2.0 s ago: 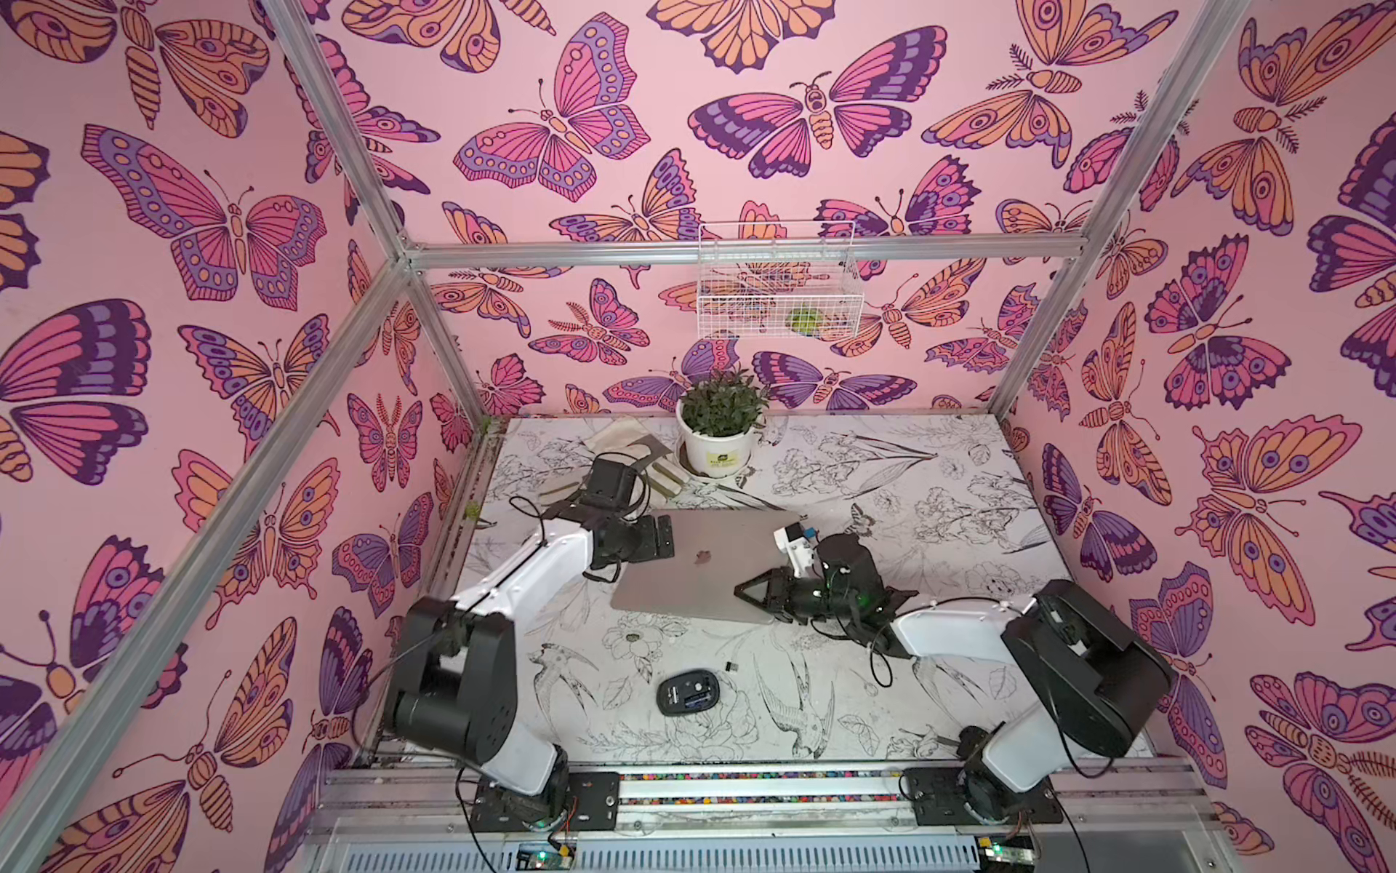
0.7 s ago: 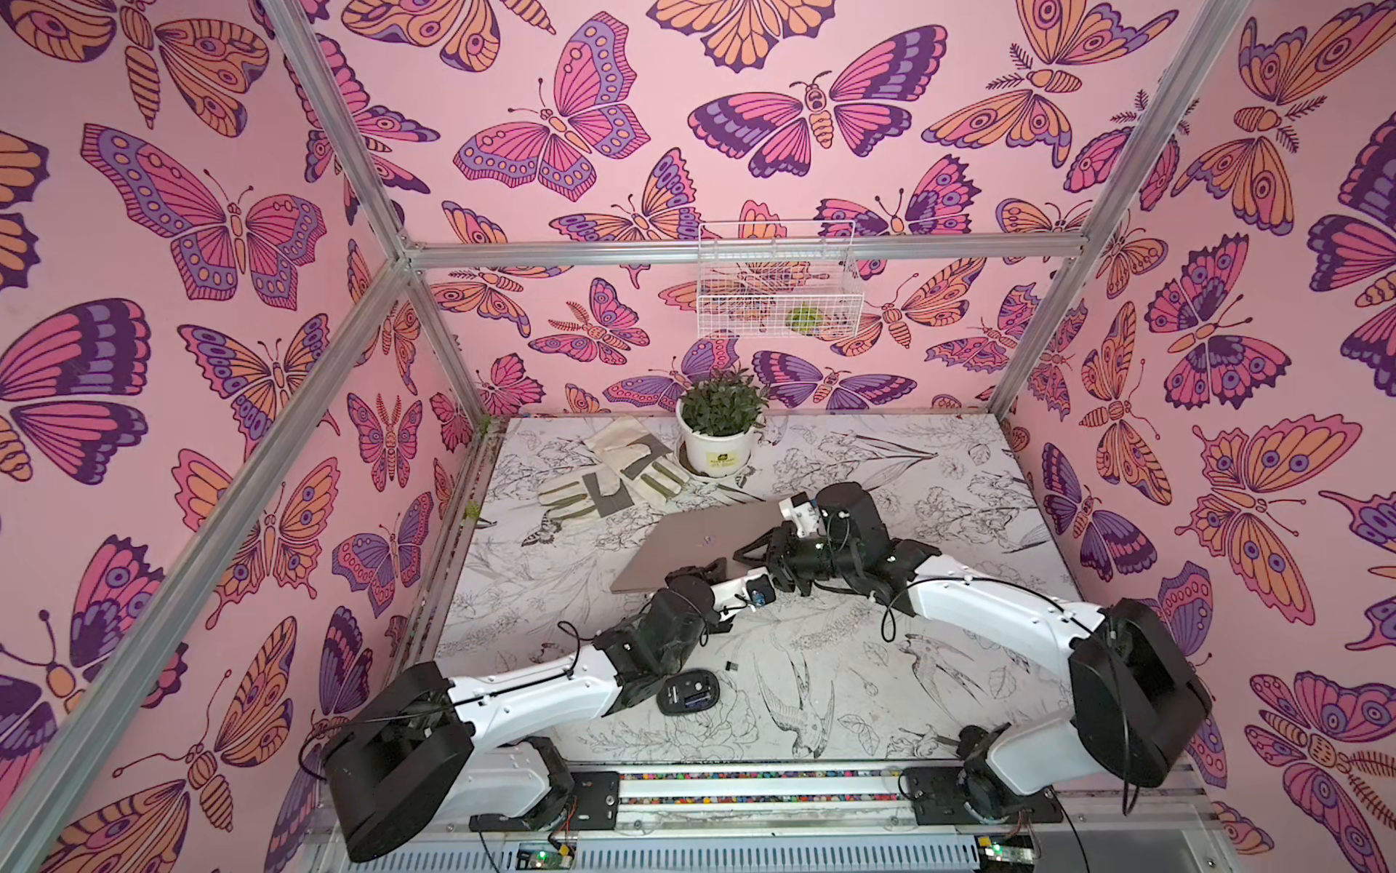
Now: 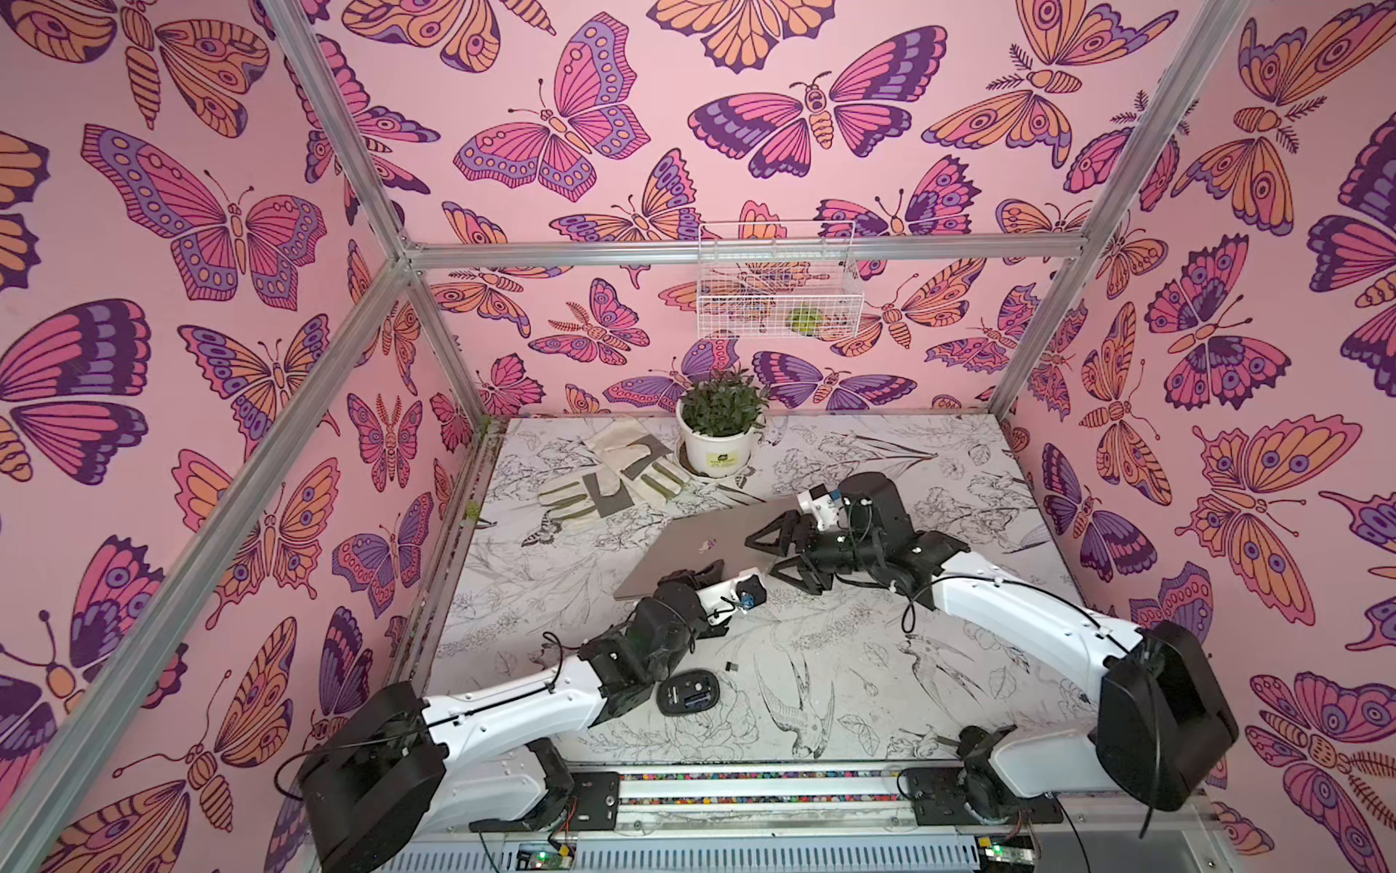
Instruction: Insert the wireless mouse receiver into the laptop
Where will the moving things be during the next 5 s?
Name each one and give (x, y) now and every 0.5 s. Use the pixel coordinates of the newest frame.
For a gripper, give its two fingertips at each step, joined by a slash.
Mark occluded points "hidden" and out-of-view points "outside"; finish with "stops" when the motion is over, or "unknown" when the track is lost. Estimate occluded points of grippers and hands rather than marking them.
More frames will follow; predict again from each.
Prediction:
silver laptop: (707, 546) (710, 551) (710, 552) (707, 549) (703, 548) (700, 547) (700, 543) (705, 521) (704, 512) stops
robot's left gripper: (723, 565)/(726, 571) (725, 570)/(729, 576) (680, 544)/(730, 582) (675, 622)/(689, 593) (686, 601)/(684, 563) (700, 580)/(696, 557) (706, 562)/(705, 552) (714, 539)/(713, 530) (723, 552)/(722, 533) (714, 544)/(713, 534) (701, 536)/(700, 521)
robot's right gripper: (747, 542)/(768, 570) (752, 555)/(756, 560) (752, 556)/(756, 561) (751, 551)/(754, 556) (741, 555)/(744, 561) (739, 559)/(741, 565) (740, 554)/(743, 560) (746, 539)/(749, 544) stops

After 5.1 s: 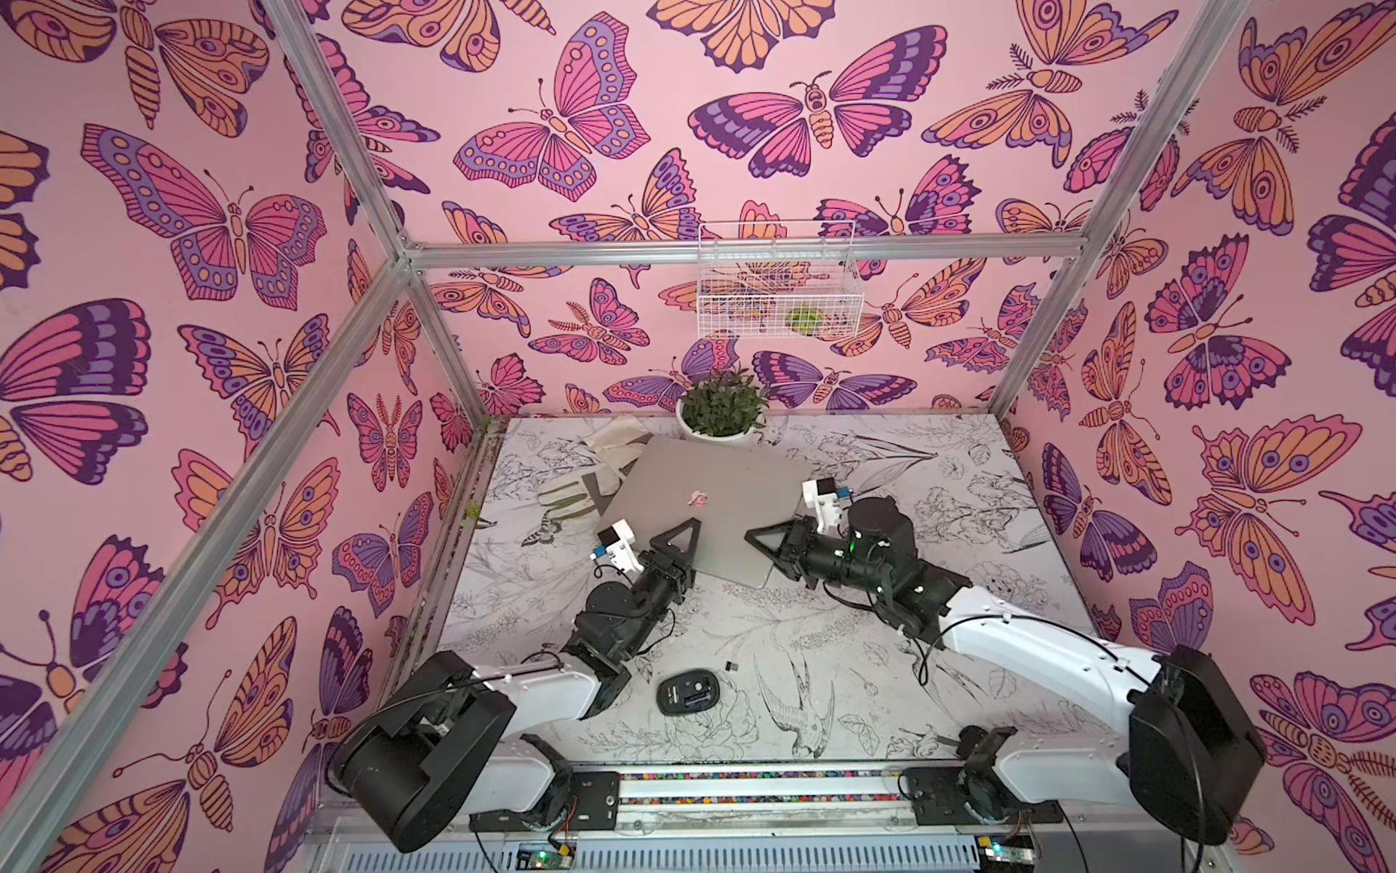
silver laptop: (696, 502) (692, 499) (681, 501) (667, 522) (649, 541) (620, 530) (603, 540) (592, 550) stops
robot's left gripper: (698, 535)/(698, 521) (686, 529)/(686, 521) (680, 523)/(680, 517) (655, 540)/(658, 536) (635, 556)/(637, 550) (603, 546)/(605, 541) (590, 559)/(592, 553) (578, 569)/(580, 563) stops
robot's right gripper: (747, 536)/(750, 541) (741, 537)/(743, 541) (739, 536)/(741, 540) (776, 556)/(802, 566) (784, 640)/(812, 636) (767, 644)/(793, 631) (747, 666)/(765, 645) (725, 681)/(737, 658) (726, 687)/(737, 663) (725, 682)/(736, 661) (722, 672)/(727, 663)

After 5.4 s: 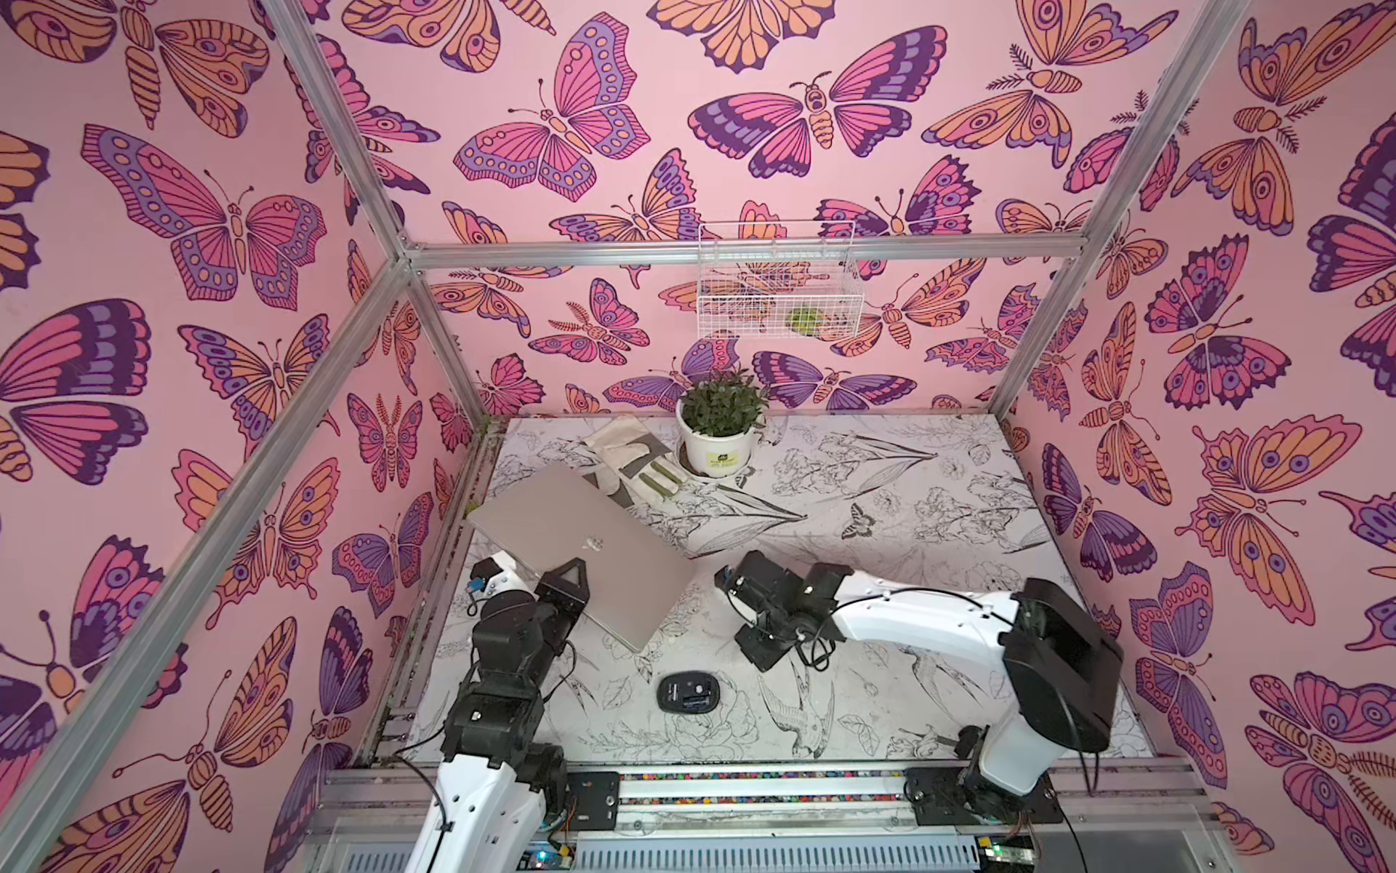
silver laptop: (589, 550) (616, 549) (622, 555) (626, 557) (626, 548) (620, 549) (610, 561) (607, 567) (602, 567) stops
robot's left gripper: (578, 565)/(580, 560) (603, 578)/(606, 573) (611, 577)/(613, 572) (615, 574)/(617, 570) (628, 573)/(630, 568) (606, 569)/(607, 564) (598, 580)/(598, 574) (597, 584)/(598, 578) (592, 586)/(593, 580) stops
robot's right gripper: (749, 648)/(756, 643) (799, 616)/(806, 621) (802, 621)/(808, 631) (800, 598)/(819, 616) (779, 569)/(806, 572) (782, 554)/(806, 544) (824, 631)/(820, 600) (812, 642)/(803, 616) (808, 640)/(801, 618) stops

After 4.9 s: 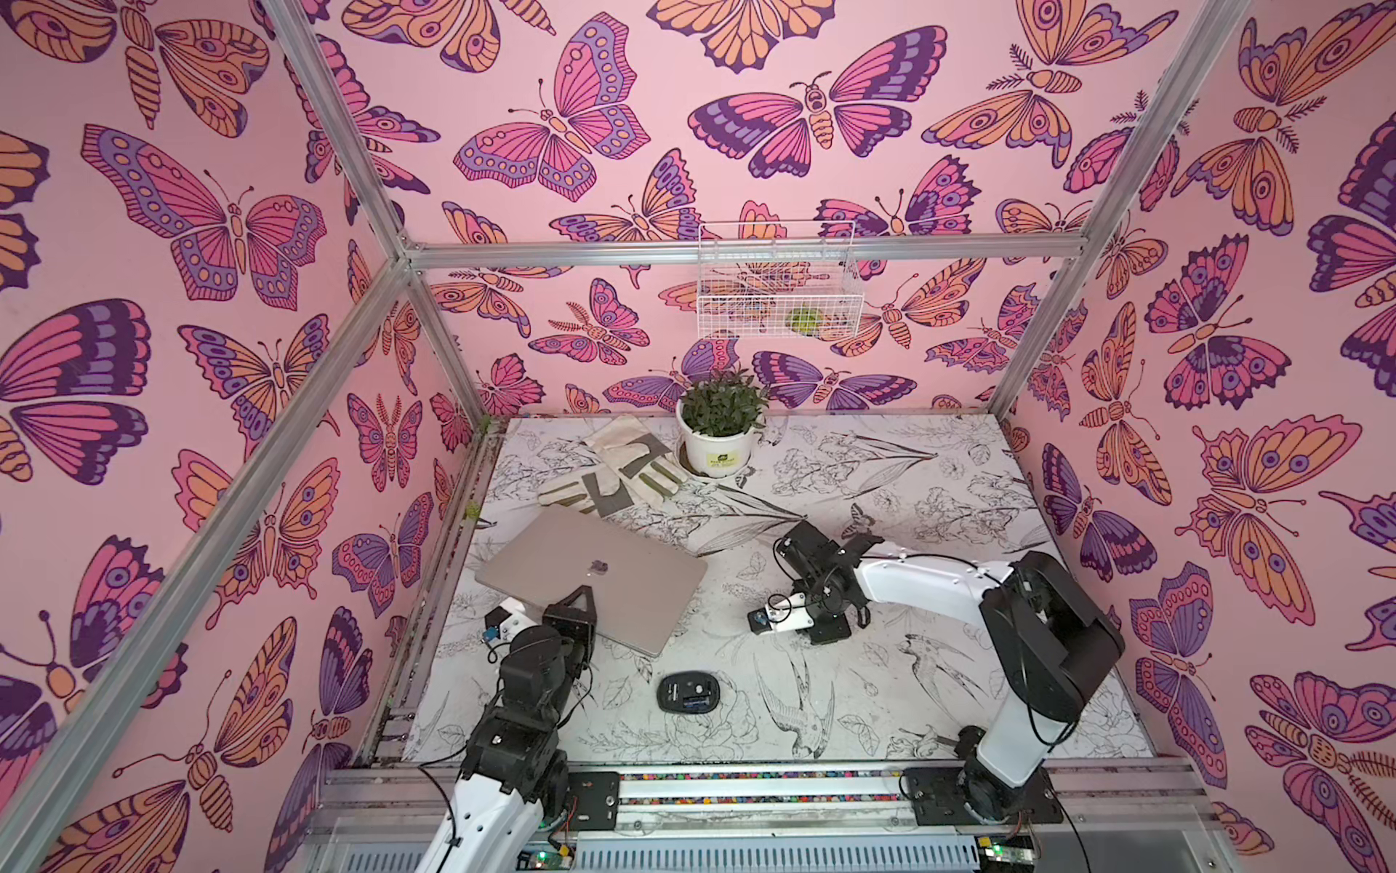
silver laptop: (596, 574) (592, 574) (590, 574) (588, 575) (587, 576) (587, 577) (588, 578) (589, 580) (591, 580) (599, 578) (624, 577)
robot's right gripper: (807, 633)/(804, 626) (808, 643)/(803, 627) (811, 644)/(803, 622) (808, 639)/(801, 615) (800, 635)/(795, 611) (806, 635)/(802, 614) (805, 636)/(801, 617) (804, 638)/(799, 620) (803, 636)/(801, 628) (798, 620)/(798, 612) (799, 600)/(804, 594)

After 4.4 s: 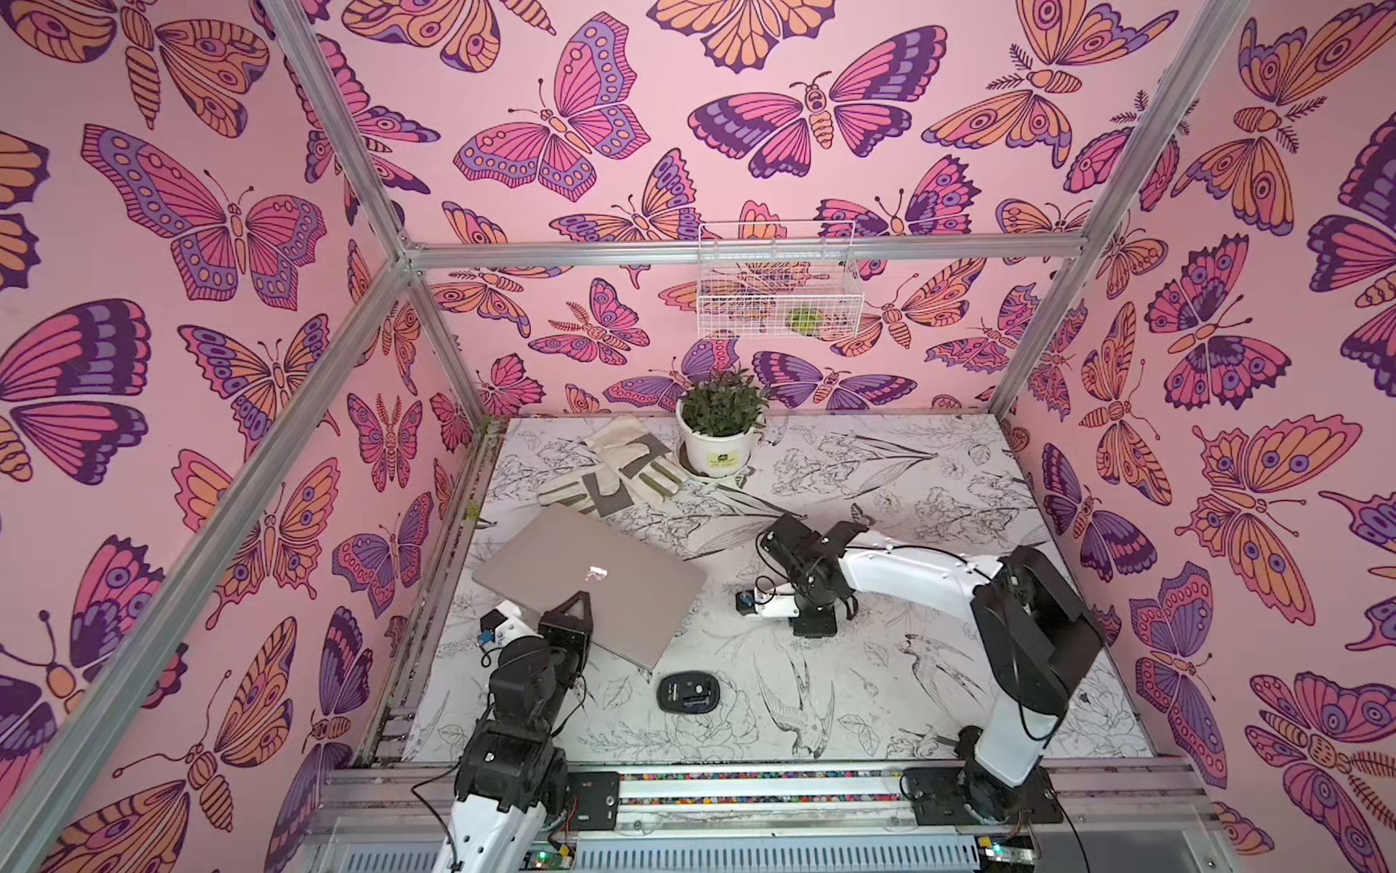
silver laptop: (593, 578) (622, 576) (635, 583) stops
small black USB receiver: hidden hidden (787, 648) (757, 659) (747, 657) (737, 655) stops
robot's left gripper: (584, 598)/(584, 593) (605, 595)/(607, 589) (616, 598)/(618, 593) stops
robot's right gripper: (800, 629)/(800, 621) (798, 594)/(802, 587) (788, 648)/(792, 644) (758, 660)/(763, 656) (741, 660)/(745, 656) (737, 659)/(742, 656) stops

